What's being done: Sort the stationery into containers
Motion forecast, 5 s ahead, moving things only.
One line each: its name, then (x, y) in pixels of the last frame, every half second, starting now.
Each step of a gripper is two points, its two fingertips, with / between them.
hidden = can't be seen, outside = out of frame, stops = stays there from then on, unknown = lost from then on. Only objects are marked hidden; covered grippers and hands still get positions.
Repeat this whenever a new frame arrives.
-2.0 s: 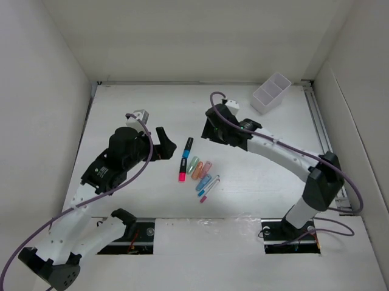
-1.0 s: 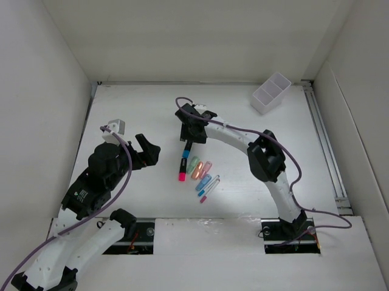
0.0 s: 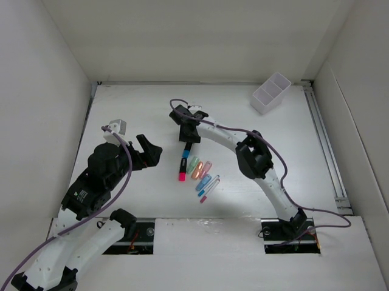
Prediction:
black highlighter with blue cap: (188, 147) (216, 121) (272, 69) hidden hidden hidden hidden hidden hidden hidden hidden
robot's left gripper: (139, 151)/(161, 148) (140, 150)/(162, 148) (147, 145)/(169, 143) (153, 139)/(175, 137) (156, 138)/(178, 136) (156, 136)/(178, 135) (154, 135)/(176, 134) (142, 138)/(165, 135) (134, 146)/(157, 142) (139, 147)/(161, 145) (142, 147)/(163, 145)
robot's right gripper: (186, 140)/(194, 141) (190, 136)/(194, 137) (282, 60)/(285, 63) (291, 55)/(294, 59) (300, 56)/(303, 59) (297, 66)/(300, 68) (284, 68)/(293, 75) (221, 85)/(221, 85) (183, 144)/(193, 145) (182, 160)/(191, 160) (182, 160)/(188, 161)

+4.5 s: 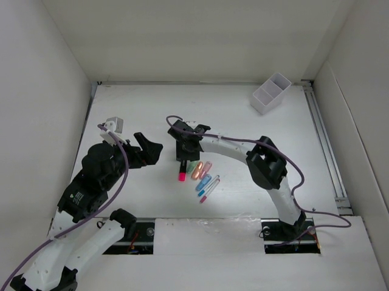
black highlighter with pink cap: (183, 170) (181, 170) (180, 170) (194, 145) (263, 88) hidden hidden hidden hidden (274, 85) (274, 85)
robot's left gripper: (140, 147)/(162, 145) (142, 147)/(163, 145) (141, 147)/(163, 146) (142, 146)/(163, 145) (152, 143)/(173, 142) (156, 140)/(177, 139) (158, 140)/(179, 139) (156, 139)/(177, 138) (150, 140)/(172, 139) (146, 145)/(167, 144) (147, 147)/(168, 147)
robot's right gripper: (181, 160)/(191, 160) (182, 160)/(188, 161) (182, 161)/(184, 161) (184, 128)/(187, 129) (290, 62)/(292, 64) (294, 66)/(296, 68) (296, 64)/(299, 66) (283, 66)/(293, 73) (230, 94)/(230, 94) (190, 155)/(200, 156) (192, 161)/(203, 162)

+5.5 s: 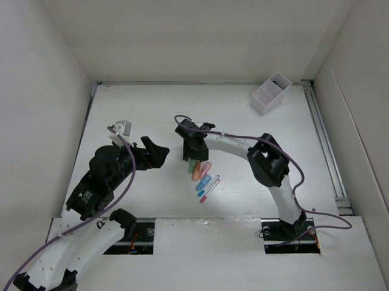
green correction tape: (192, 165) (191, 164) (216, 112) hidden hidden hidden hidden hidden hidden hidden hidden
orange correction tape: (196, 171) (198, 172) (198, 172) (198, 172) (198, 172) (198, 172) (198, 172) (198, 172) (198, 172) (197, 171) (201, 158)
robot's left gripper: (148, 149)/(168, 148) (147, 149)/(168, 148) (149, 148)/(170, 147) (152, 143)/(173, 141) (154, 141)/(175, 139) (154, 141)/(175, 139) (152, 141)/(173, 139) (147, 146)/(169, 144) stops
robot's right gripper: (189, 160)/(200, 161) (190, 157)/(195, 158) (216, 106)/(221, 108) (287, 65)/(291, 68) (282, 71)/(286, 73) (280, 77)/(288, 81) (256, 86)/(256, 86) (200, 153)/(206, 152) (196, 166)/(204, 166) (196, 167)/(203, 167) (193, 163)/(196, 163)

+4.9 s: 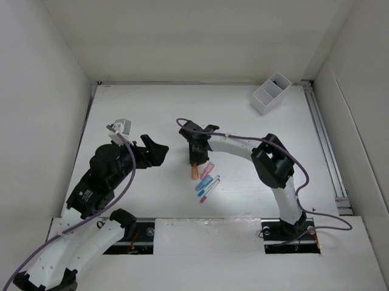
orange correction tape: (194, 170) (235, 99) hidden hidden hidden hidden hidden hidden hidden hidden hidden
pink correction tape: (207, 170) (207, 170) (207, 170) (207, 170) (207, 170) (207, 170) (207, 170) (205, 168) (219, 119) hidden hidden
robot's left gripper: (147, 147)/(167, 146) (150, 145)/(170, 144) (154, 140)/(175, 138) (156, 140)/(177, 139) (154, 140)/(175, 138) (150, 144)/(171, 143) (151, 147)/(172, 147) (151, 148)/(171, 148) (153, 147)/(174, 147) (157, 144)/(177, 143) (158, 143)/(179, 142)
robot's right gripper: (194, 164)/(197, 164) (237, 93)/(240, 94) (279, 72)/(282, 74) (281, 76)/(283, 77) (270, 77)/(280, 82) (213, 138)/(222, 139) (204, 165)/(217, 166) (204, 165)/(208, 166) (217, 115)/(221, 116) (279, 76)/(283, 78) (273, 83)/(277, 85)

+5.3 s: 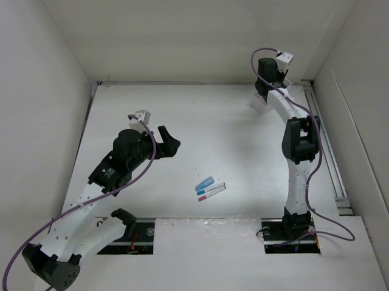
blue correction tape: (205, 184) (205, 184) (205, 184) (205, 184) (205, 184) (205, 184) (205, 184) (205, 184) (205, 185) (204, 184) (201, 167)
robot's left gripper: (158, 143)/(179, 142) (158, 143)/(179, 142) (157, 143)/(178, 142) (157, 143)/(177, 143) (155, 144)/(176, 143) (153, 147)/(174, 146) (153, 149)/(173, 149) stops
robot's right gripper: (278, 80)/(282, 82) (281, 77)/(285, 79) (281, 78)/(285, 80) (279, 80)/(284, 82) (276, 81)/(285, 85) (228, 120)/(228, 120) (208, 174)/(222, 175) (200, 180)/(213, 182) (200, 181)/(213, 183) (200, 179)/(210, 181) (199, 173)/(204, 173)

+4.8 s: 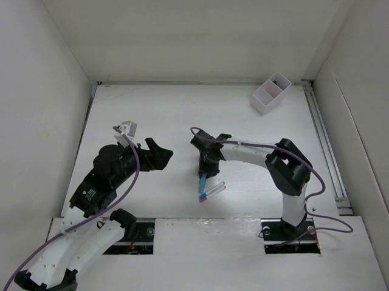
blue correction tape: (202, 183) (199, 140) hidden hidden hidden hidden hidden hidden hidden hidden hidden
white pen with pink cap: (213, 194) (213, 194) (213, 194) (213, 194) (213, 194) (213, 194) (213, 194) (213, 194) (213, 194) (217, 195) (228, 195)
robot's left gripper: (152, 151)/(172, 151) (153, 151)/(173, 151) (157, 148)/(177, 148) (160, 147)/(180, 147) (160, 147)/(180, 147) (158, 146)/(178, 147) (157, 148)/(177, 149) stops
robot's right gripper: (202, 177)/(206, 177) (200, 134)/(204, 135) (280, 74)/(284, 77) (284, 78)/(288, 80) (277, 85)/(285, 89) (257, 89)/(257, 89) (223, 185)/(232, 187) (212, 190)/(221, 192) (216, 189)/(220, 190) (221, 187)/(229, 189) (231, 184)/(232, 185)

